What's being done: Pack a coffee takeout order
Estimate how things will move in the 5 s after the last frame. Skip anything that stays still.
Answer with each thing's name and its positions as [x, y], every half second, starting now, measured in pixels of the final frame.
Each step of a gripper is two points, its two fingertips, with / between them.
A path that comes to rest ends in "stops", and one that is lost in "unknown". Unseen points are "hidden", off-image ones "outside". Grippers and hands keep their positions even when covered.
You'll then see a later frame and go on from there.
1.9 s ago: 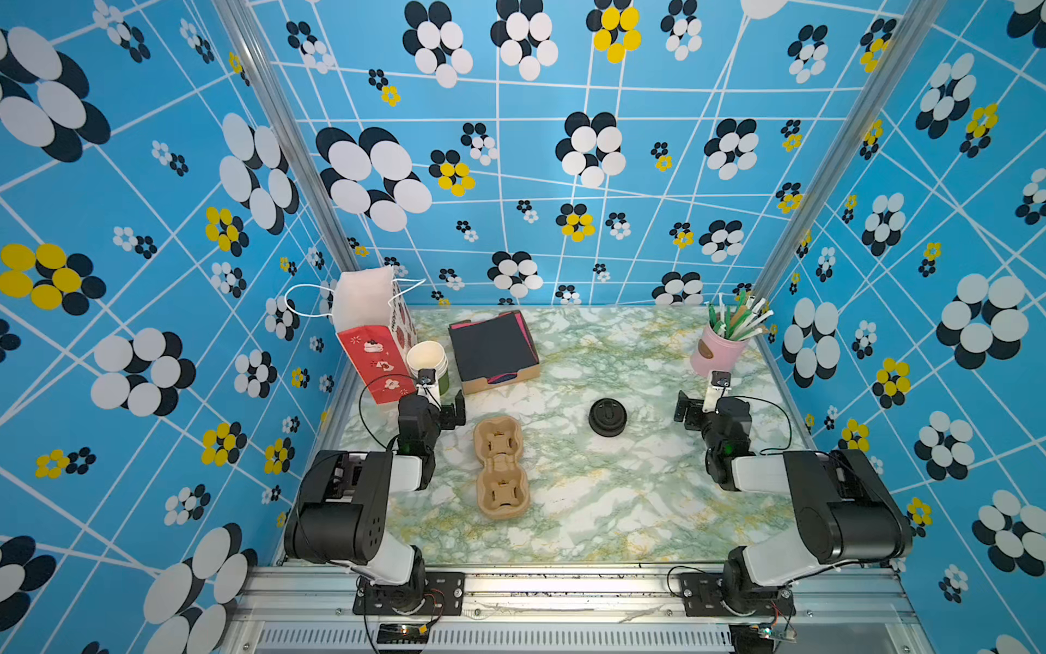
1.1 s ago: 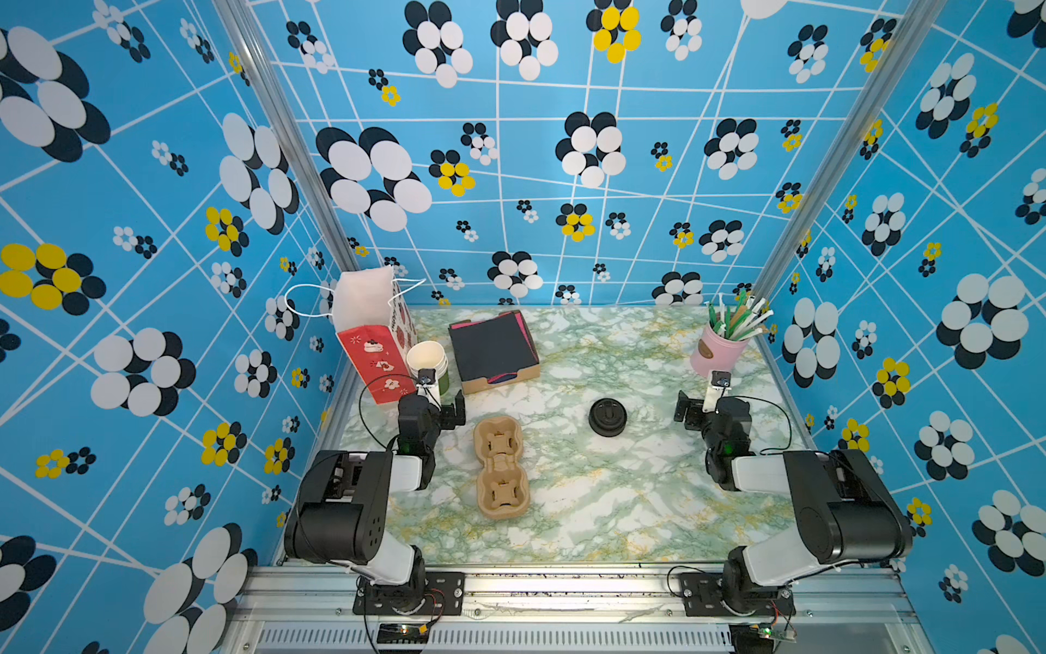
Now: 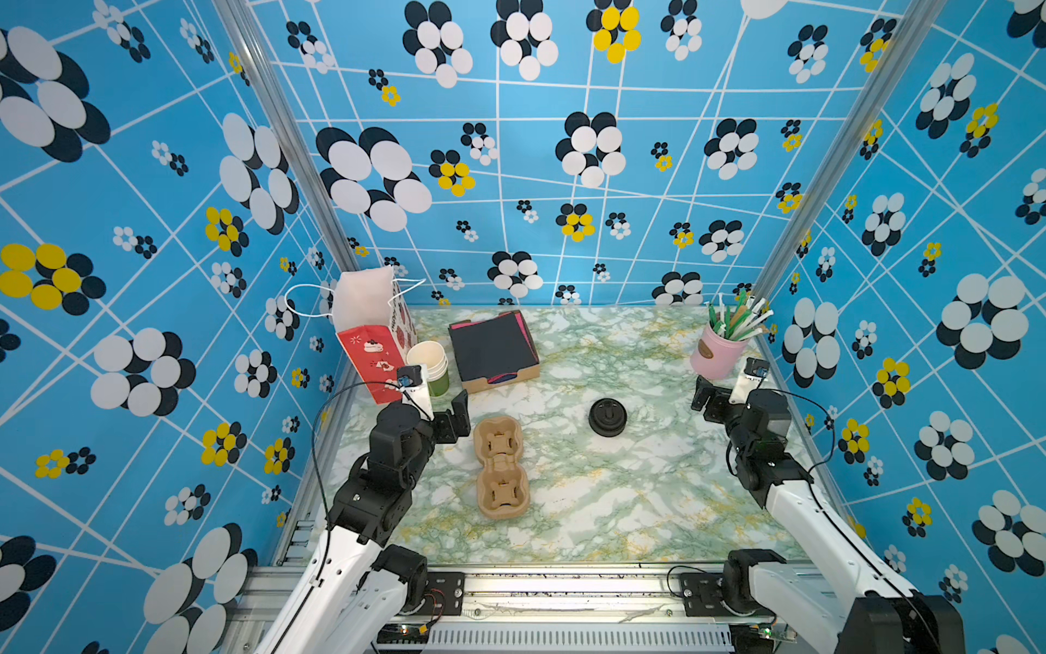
brown cardboard cup carrier: [502, 466] [502, 466] [502, 466] [507, 469] [549, 471] [601, 468] [629, 443] [621, 423] [627, 446] [631, 461] [631, 461]
stack of black lids: [608, 417] [608, 417] [608, 417] [608, 417] [608, 417] hidden hidden hidden hidden hidden [606, 378]
black cup lid: [608, 415] [608, 415] [608, 415] [608, 415] [608, 415] hidden hidden hidden hidden hidden [606, 376]
robot's left gripper: [423, 394]/[466, 392] [462, 437]/[495, 432] [474, 445]/[494, 441] [488, 448]/[497, 446] [526, 451]/[533, 450] [585, 447]/[592, 446] [604, 422]/[610, 421] [597, 405]/[603, 403] [610, 436]/[617, 435] [592, 424]/[621, 422] [479, 347]/[517, 352]
robot's right gripper: [700, 378]/[743, 387] [684, 385]/[724, 393] [674, 392]/[713, 397] [666, 397]/[705, 401] [663, 397]/[701, 401] [663, 391]/[702, 394] [666, 396]/[705, 399] [667, 397]/[707, 400] [667, 398]/[707, 400] [669, 396]/[710, 397] [665, 390]/[705, 391]

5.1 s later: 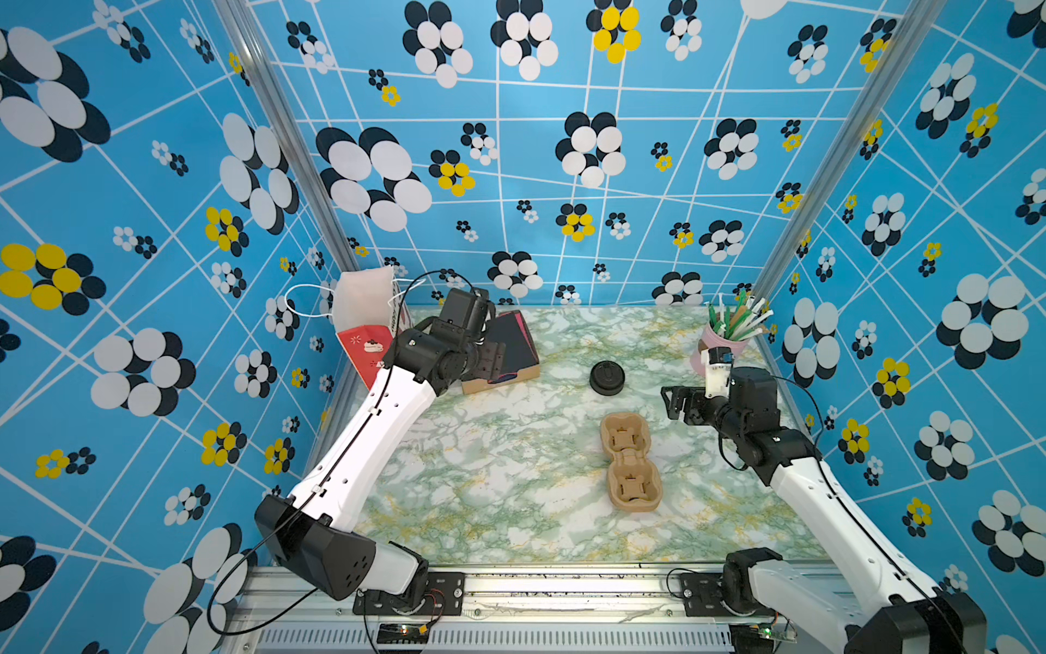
white paper cup: hidden [428, 365] [428, 365] [428, 365] [427, 364] [427, 360] [428, 342] hidden hidden hidden [552, 453]
robot's left gripper: [459, 347]/[496, 355] [430, 356]/[459, 365] [429, 356]/[448, 360] [432, 356]/[443, 358] [438, 355]/[438, 355] [434, 344]/[434, 344] [437, 328]/[437, 328] [487, 340]/[488, 340] [543, 420]/[544, 420] [566, 443]/[566, 443] [568, 453]/[575, 458]

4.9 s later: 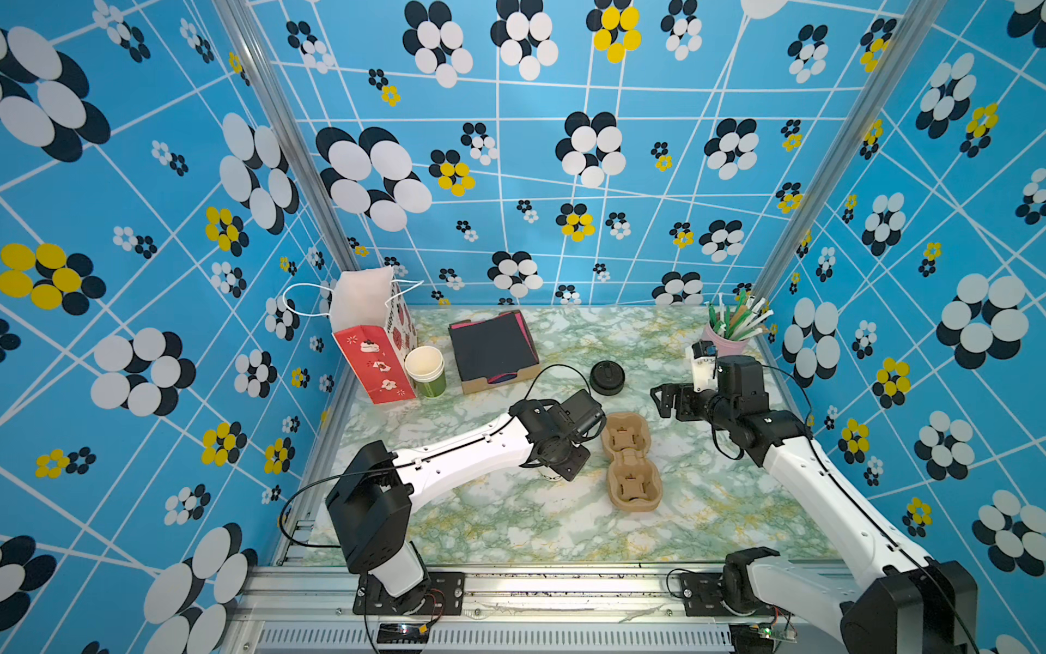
black cup lid: [606, 376] [606, 376] [606, 376] [606, 376] [606, 376] [606, 374] [608, 370] [610, 365] [599, 370] [580, 392] [562, 424]
robot's left gripper: [571, 454]/[573, 456] [562, 438]/[589, 457] [503, 399]/[544, 413] [496, 408]/[535, 419] [499, 410]/[537, 420] [499, 410]/[537, 420] [498, 410]/[537, 419] [498, 410]/[536, 419] [494, 409]/[533, 417] [486, 403]/[525, 410] [470, 405]/[510, 407]
robot's right gripper: [652, 392]/[690, 391] [648, 394]/[685, 392] [608, 372]/[644, 365] [597, 365]/[627, 359] [595, 374]/[625, 367] [596, 375]/[620, 370] [597, 374]/[620, 368] [599, 362]/[624, 357] [597, 356]/[622, 350] [569, 398]/[591, 385] [549, 431]/[569, 412]

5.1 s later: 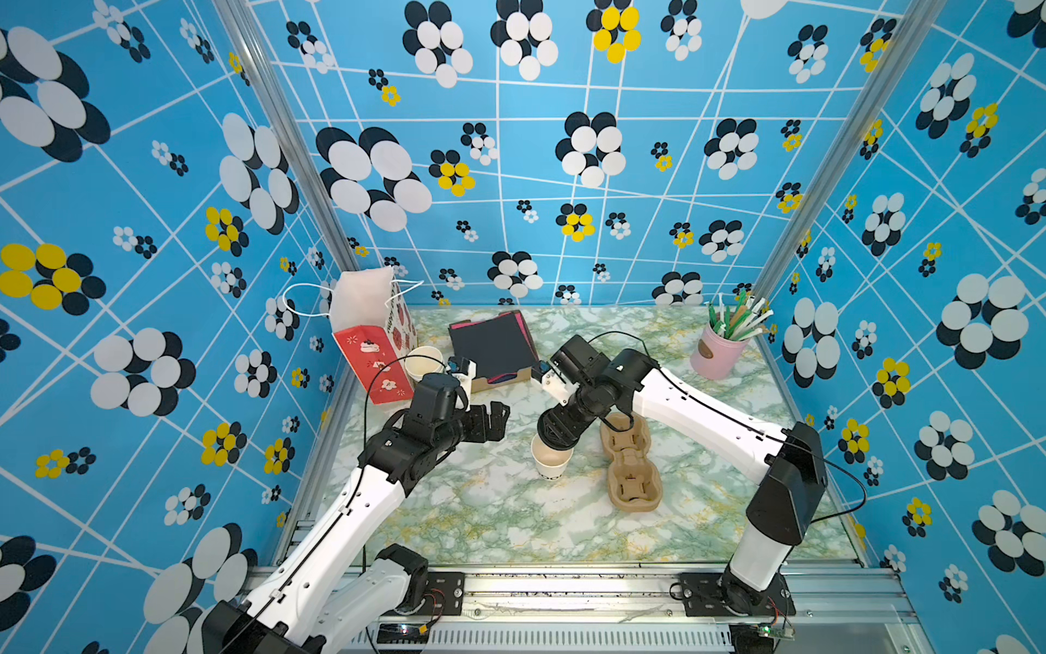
black cup lid: [559, 430] [554, 445] stops
robot's left gripper: [469, 406]/[509, 407] [464, 407]/[505, 407] [463, 411]/[503, 411] [464, 412]/[504, 411] [463, 412]/[503, 411] [463, 412]/[503, 411] [464, 412]/[503, 412] [463, 412]/[503, 411] [463, 413]/[503, 412] [464, 414]/[503, 412] [487, 416]/[521, 416]
robot's right gripper: [549, 435]/[568, 416] [546, 451]/[564, 430] [544, 453]/[562, 432] [542, 452]/[559, 431] [541, 452]/[559, 429] [539, 455]/[556, 432] stops

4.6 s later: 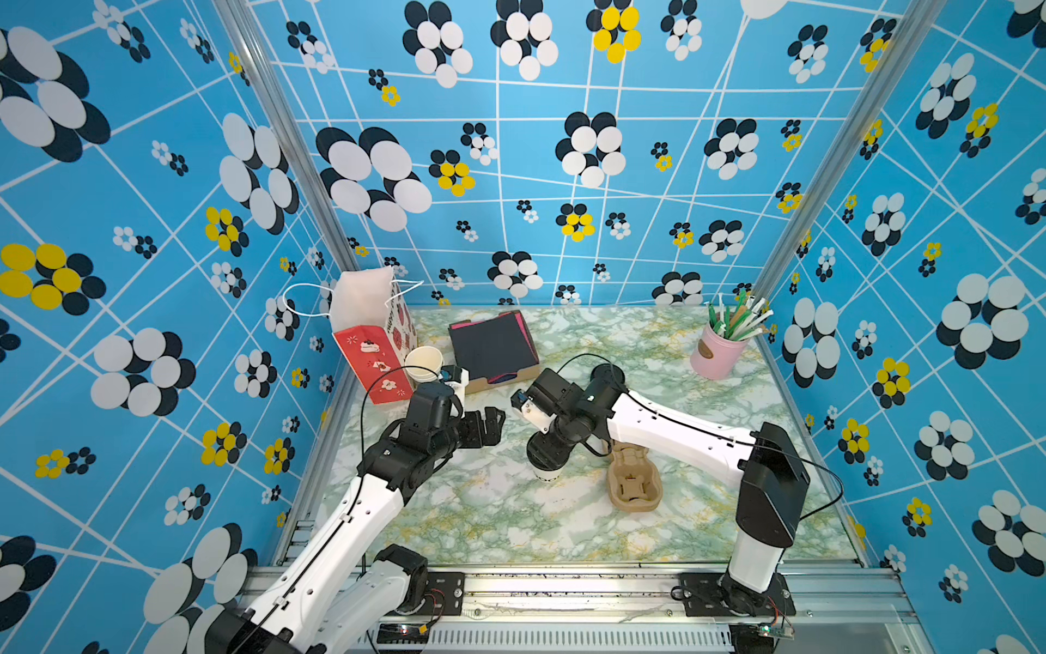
robot's left gripper: [465, 414]/[504, 412] [493, 421]/[524, 420] [506, 435]/[533, 432] [512, 446]/[538, 442] stops
robot's right gripper: [539, 461]/[556, 439] [538, 461]/[556, 438] [538, 461]/[555, 438] [538, 461]/[555, 438] [538, 460]/[556, 438] [537, 456]/[556, 434] [536, 456]/[557, 433] [534, 459]/[560, 431] [533, 461]/[561, 431] [543, 443]/[573, 416] [559, 432]/[592, 409]

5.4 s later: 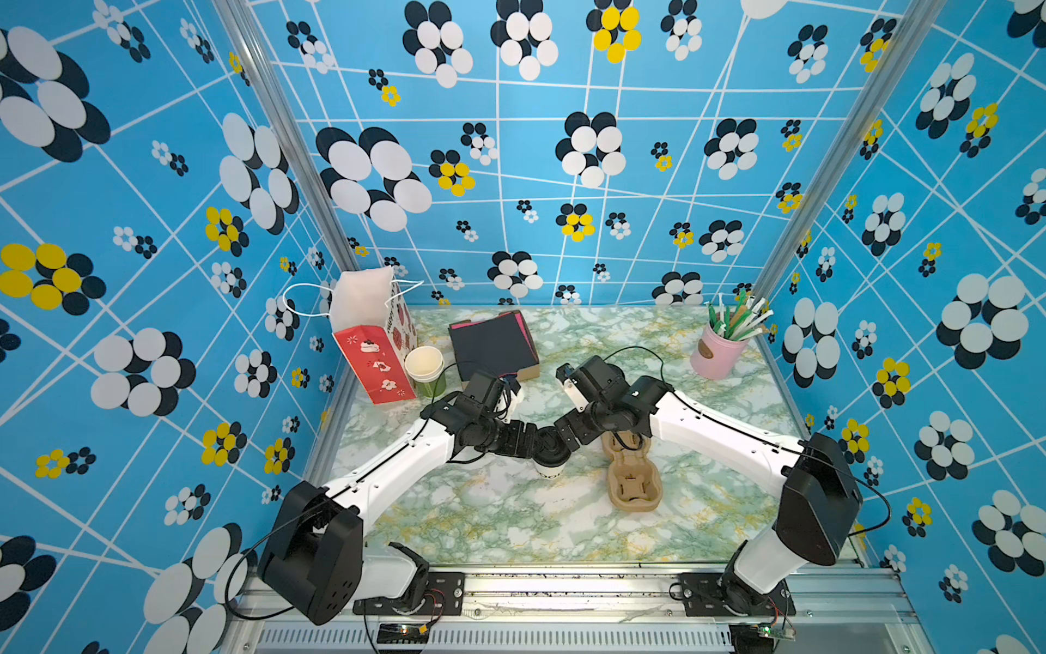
robot's left gripper: [513, 440]/[543, 444] [512, 436]/[543, 438] [516, 437]/[540, 436] [519, 439]/[539, 438] [528, 452]/[540, 451] [532, 453]/[542, 452] [533, 453]/[542, 453] [528, 451]/[542, 451] [509, 415]/[534, 418] [503, 417]/[531, 420] [489, 413]/[525, 417]

